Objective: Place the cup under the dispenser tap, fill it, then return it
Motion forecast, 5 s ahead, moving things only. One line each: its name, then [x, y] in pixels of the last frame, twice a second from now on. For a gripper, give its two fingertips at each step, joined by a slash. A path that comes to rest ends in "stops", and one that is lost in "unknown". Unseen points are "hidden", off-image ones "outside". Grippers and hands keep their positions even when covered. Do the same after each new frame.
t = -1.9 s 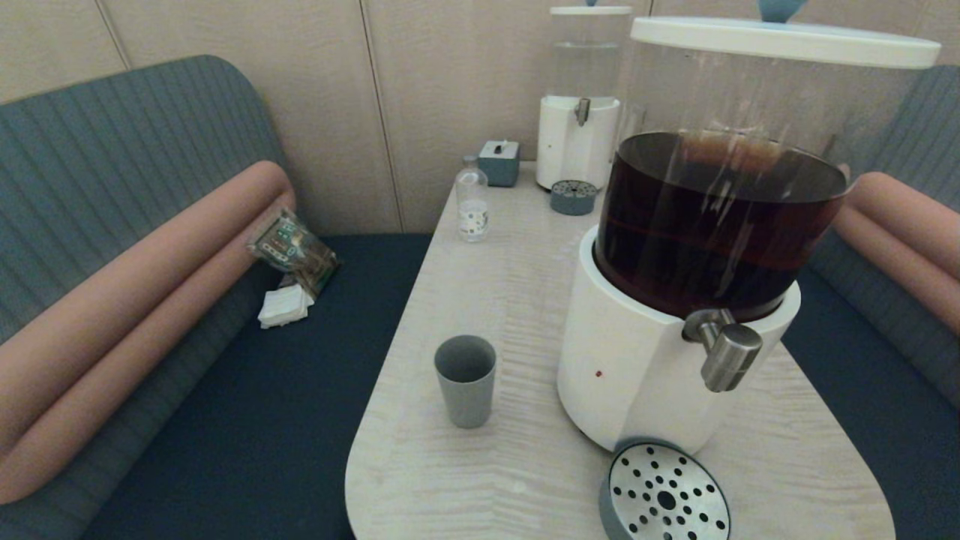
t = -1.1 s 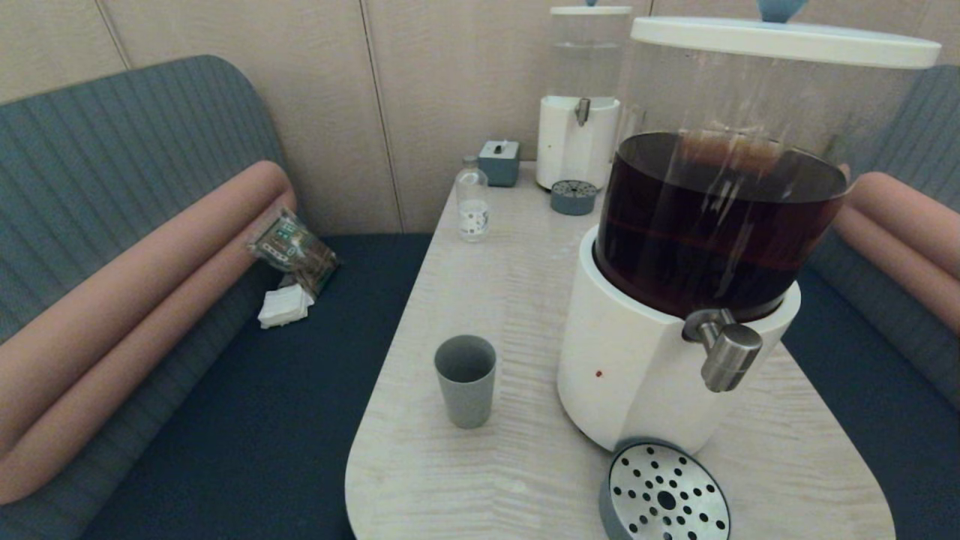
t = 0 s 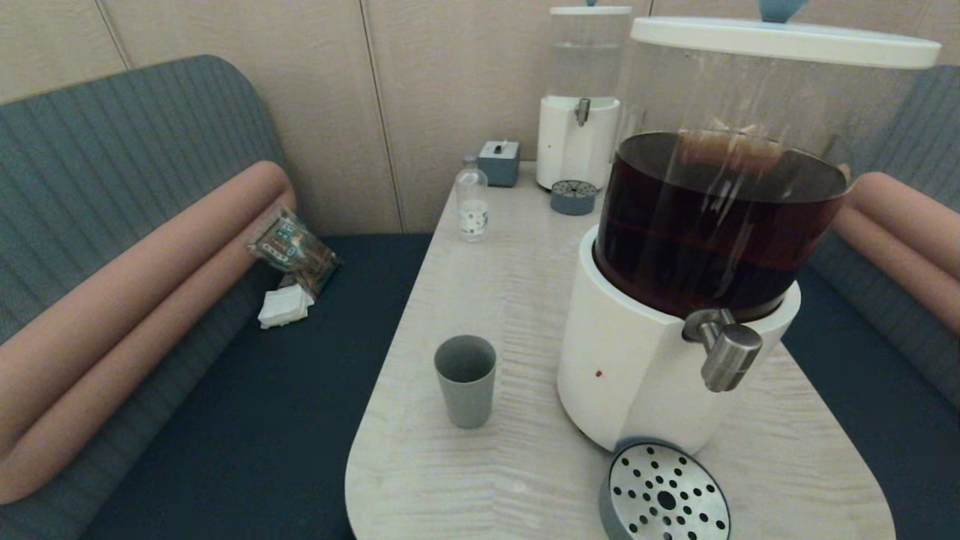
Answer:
robot's left gripper: outside outside outside [130, 236]/[132, 236] [262, 277]/[263, 277] [333, 348]/[333, 349] [340, 368]/[341, 370] [337, 365]/[354, 396] [370, 366]/[391, 409] [411, 362]/[433, 410] [437, 355]/[462, 404]

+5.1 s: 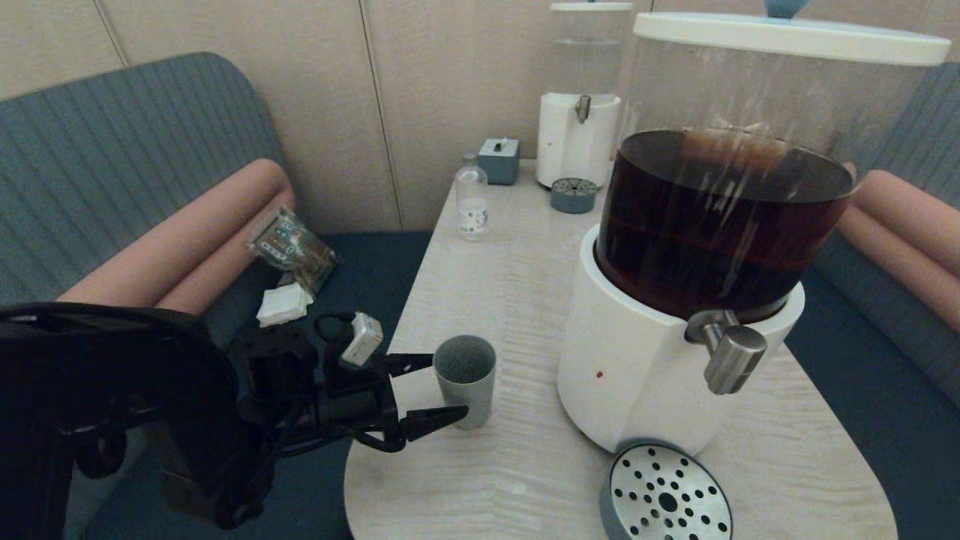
grey cup: [466, 381] [466, 381] [466, 377] [460, 379] [466, 393] [530, 407] [591, 420] [622, 435] [647, 445] [663, 449] [670, 452]
robot's left gripper: [441, 355]/[466, 404] [457, 349]/[483, 396] [465, 348]/[490, 390] [471, 358]/[489, 387] [462, 362]/[481, 404] [548, 367]/[578, 424] [605, 400]/[640, 458] [626, 406]/[660, 459] [641, 418]/[675, 470] [656, 417]/[692, 469] [664, 422]/[700, 474]

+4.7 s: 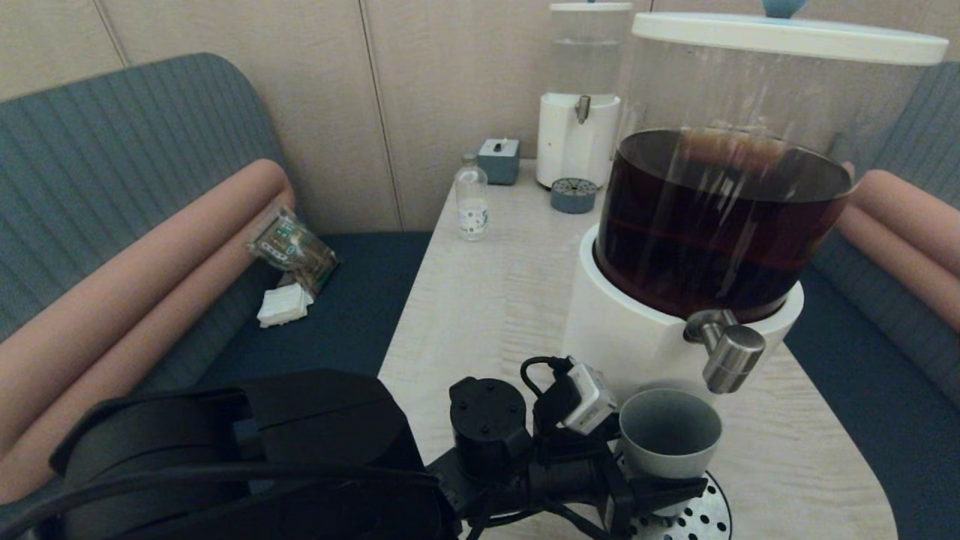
grey cup: [666, 450] [674, 454] [681, 459] [688, 463] stops
robot's left gripper: [660, 418]/[695, 469] [664, 424]/[700, 476] [662, 423]/[707, 488] [656, 419]/[712, 500] [647, 421]/[706, 508] [637, 417]/[697, 504] [623, 416]/[681, 501] [614, 424]/[672, 515] [582, 464]/outside [571, 494]/outside [558, 512]/[559, 514]

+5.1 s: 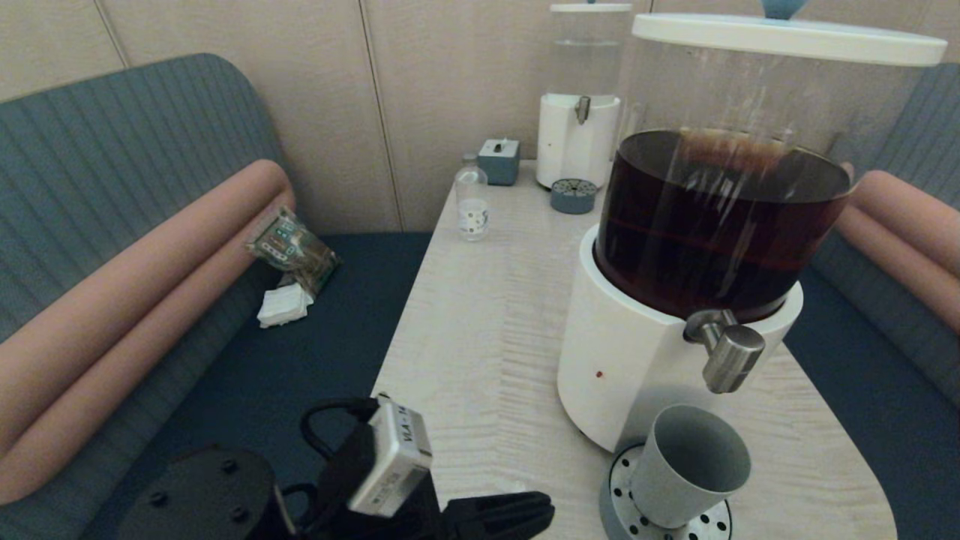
robot's left gripper: [545, 497]/[547, 499] [236, 271]/[237, 271] outside outside outside outside stops
robot's right gripper: outside outside outside outside outside outside outside [878, 403]/[879, 402] outside [888, 297]/[889, 297] [790, 280]/[791, 280]

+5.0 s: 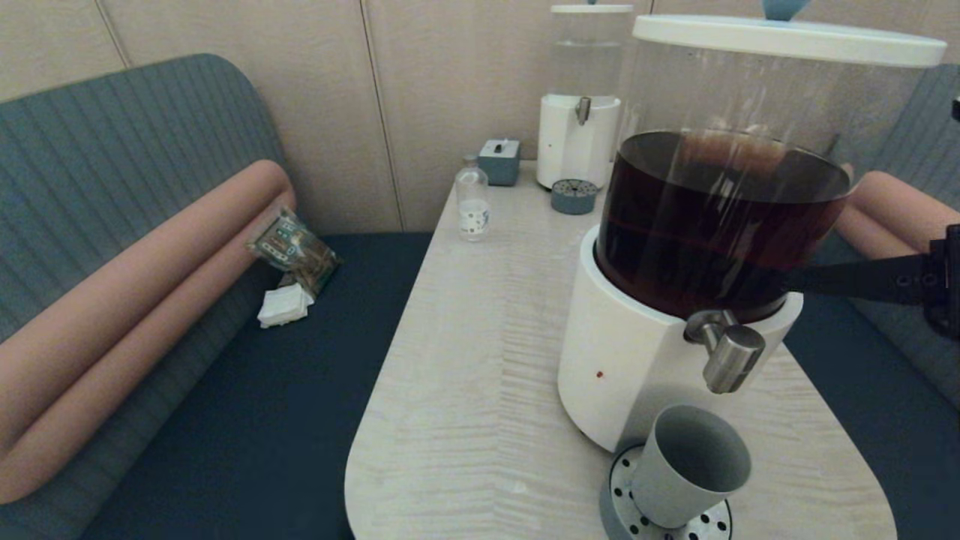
robot's right gripper: [790, 280]/[791, 280] [776, 303]/[777, 303] [764, 318]/[765, 318] [753, 331]/[754, 331] [742, 336]/[743, 335] [734, 329]/[735, 329] [725, 321]/[727, 321] [722, 324]/[723, 323] [715, 328]/[716, 327] [706, 322]/[706, 322] [708, 322]/[709, 322]

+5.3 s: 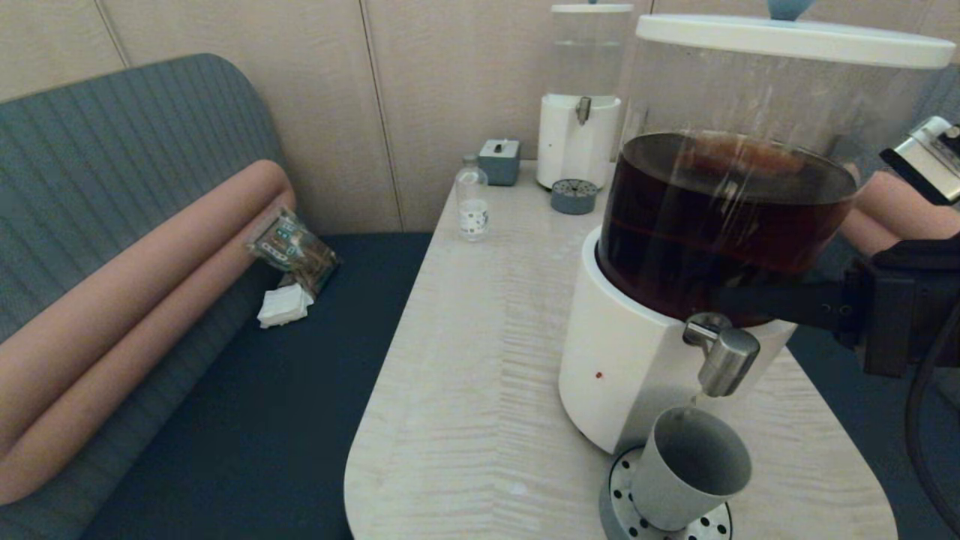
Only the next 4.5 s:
robot's right gripper: [727, 295]/[728, 294] [794, 282]/[795, 282] outside outside outside outside outside outside outside outside

